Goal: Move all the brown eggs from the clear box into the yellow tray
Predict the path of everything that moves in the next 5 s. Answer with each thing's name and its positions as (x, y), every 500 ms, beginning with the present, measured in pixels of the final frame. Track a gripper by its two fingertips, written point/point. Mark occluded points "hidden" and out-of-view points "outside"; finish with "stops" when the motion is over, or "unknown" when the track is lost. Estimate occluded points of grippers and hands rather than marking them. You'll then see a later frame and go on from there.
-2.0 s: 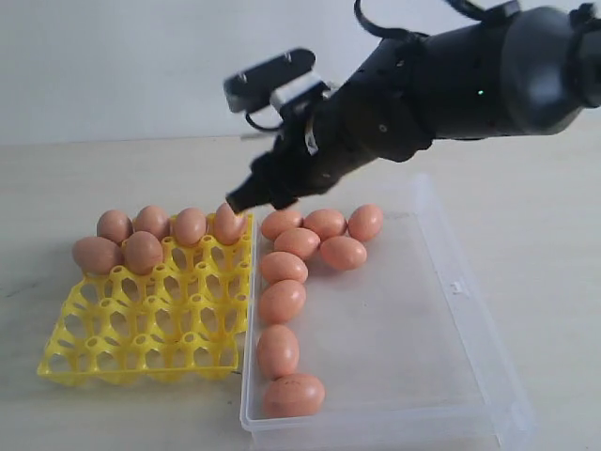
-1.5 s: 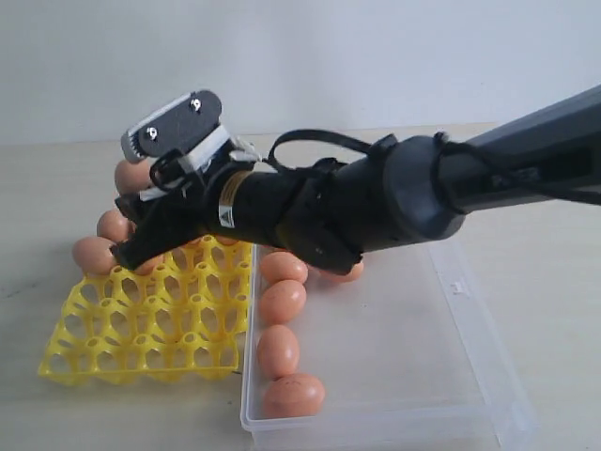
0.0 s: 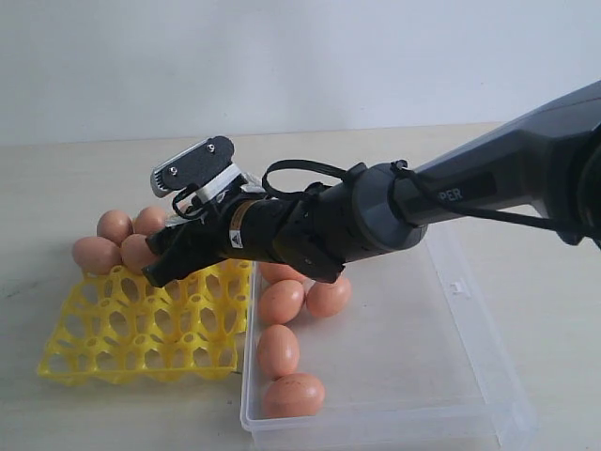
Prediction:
brown egg: (329, 296) (328, 296) (327, 297) (327, 297) (319, 290) hidden (198, 193) (211, 213) (228, 250) stops
robot's right gripper: (152, 244)/(198, 212) (261, 205)/(290, 182) (301, 283)/(356, 272) (306, 290)/(357, 300) (296, 280)/(334, 285) (209, 200)/(246, 179) (179, 216)/(211, 187) (186, 214)/(220, 194) (181, 217)/(227, 192) (261, 225)/(309, 197) (341, 203)/(392, 201)

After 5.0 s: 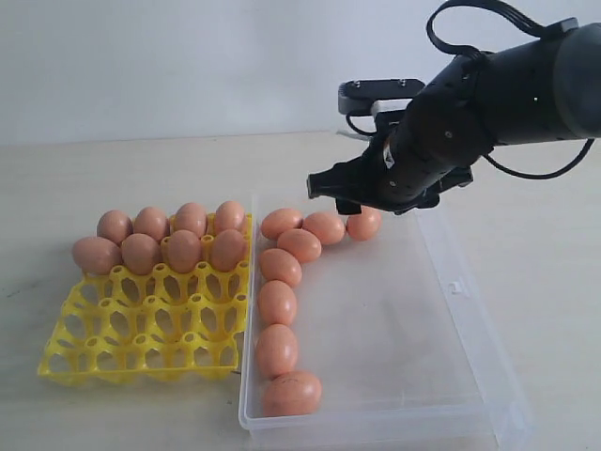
brown egg: (363, 223) (363, 223) (363, 223) (314, 196) (138, 172) (68, 216) hidden hidden hidden (85, 285) (85, 285)
robot's right gripper: (341, 203)/(392, 201) (349, 197)/(396, 207) (347, 208)/(390, 216) (292, 170)/(330, 165) (107, 185)/(151, 160) (36, 249)/(82, 221) (53, 279)/(96, 251) (51, 281)/(95, 252) (68, 252)/(116, 214) (255, 248)/(303, 223) (280, 317)/(331, 300)

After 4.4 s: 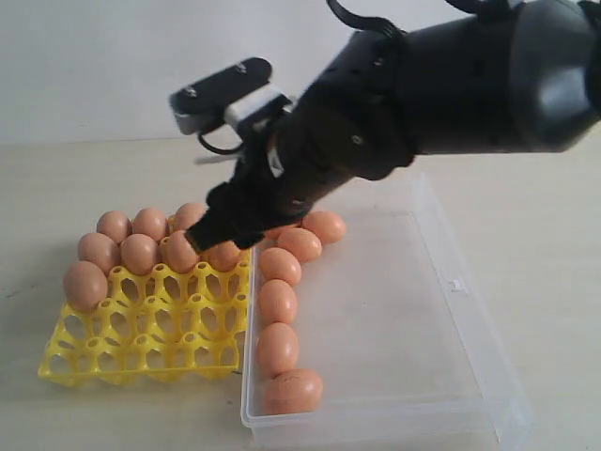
brown egg: (278, 351) (278, 351) (278, 351) (280, 350) (234, 244) (130, 243) hidden hidden (131, 287) stops
brown egg: (292, 393) (292, 393) (292, 393) (290, 392) (290, 402) stops
robot's right gripper: (222, 228)/(267, 198) (288, 315)/(338, 296) (265, 333)/(316, 319) (259, 353)/(308, 339) (236, 282)/(281, 263) (63, 278)/(105, 241) (82, 270)/(122, 237) (103, 274)/(146, 245) (126, 249)/(175, 210) (282, 265)/(336, 242) (263, 296)/(315, 281)

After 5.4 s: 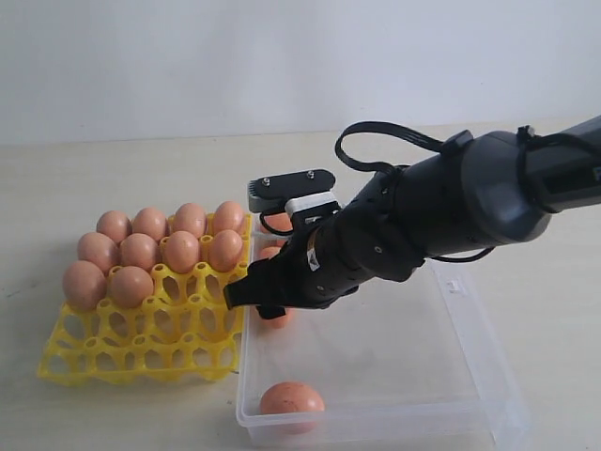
brown egg: (276, 303) (275, 302) (241, 280) (155, 225) (158, 247) hidden (165, 283) stops
brown egg: (293, 406) (282, 405) (276, 405) stops
clear plastic box: (369, 319) (362, 319) (358, 319) stops
robot's right gripper: (255, 299)/(305, 285) (251, 295)/(300, 281) (259, 274)/(297, 258) (134, 237)/(172, 210) (131, 258)/(169, 234) (127, 268)/(175, 243) (246, 209)/(278, 185) (257, 267)/(298, 224) (269, 272)/(303, 234) (259, 279)/(295, 244) (255, 285)/(285, 254)

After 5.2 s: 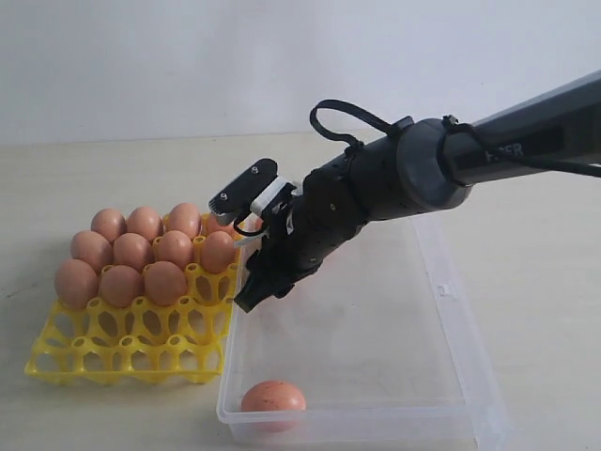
brown egg: (267, 266) (221, 165) (199, 218) hidden hidden (210, 284) (210, 284) (210, 284) (210, 284) (210, 284) hidden
brown egg: hidden (293, 244) hidden (269, 304) (267, 304) (266, 304) (265, 303) (269, 304) (245, 272) (174, 187) (54, 264)
robot's right gripper: (258, 285)/(284, 257) (208, 198)/(245, 165) (171, 269)/(206, 238) (173, 266)/(219, 234) (258, 278)/(308, 252) (279, 258)/(330, 260) (267, 266)/(318, 269) (249, 282)/(300, 282) (254, 303)/(295, 301) (153, 198)/(199, 177) (29, 289)/(72, 253)

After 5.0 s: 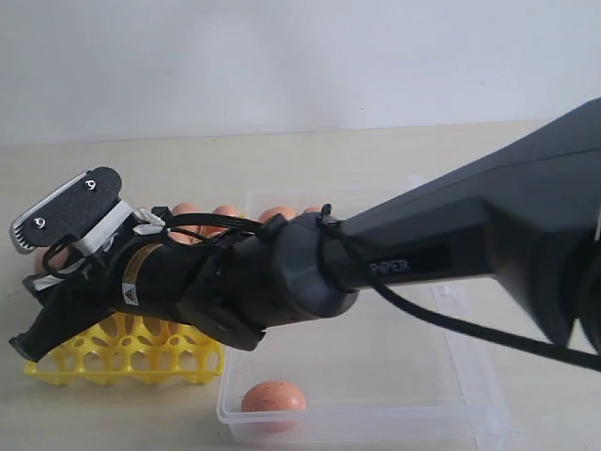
brown egg: (54, 264) hidden hidden (64, 323) stops
brown egg: (273, 405) (273, 405) (273, 405) (273, 405) (273, 405) (273, 405) (274, 386) (276, 340) (278, 293) hidden (105, 230)
robot's right gripper: (29, 289)/(72, 253) (5, 306)/(51, 274) (0, 308)/(53, 271) (213, 272)/(254, 229) (263, 376)/(284, 329) (255, 398)/(274, 353) (254, 418)/(272, 372) (259, 436)/(274, 391) (271, 323)/(288, 285) (180, 217)/(212, 187) (70, 278)/(110, 246)

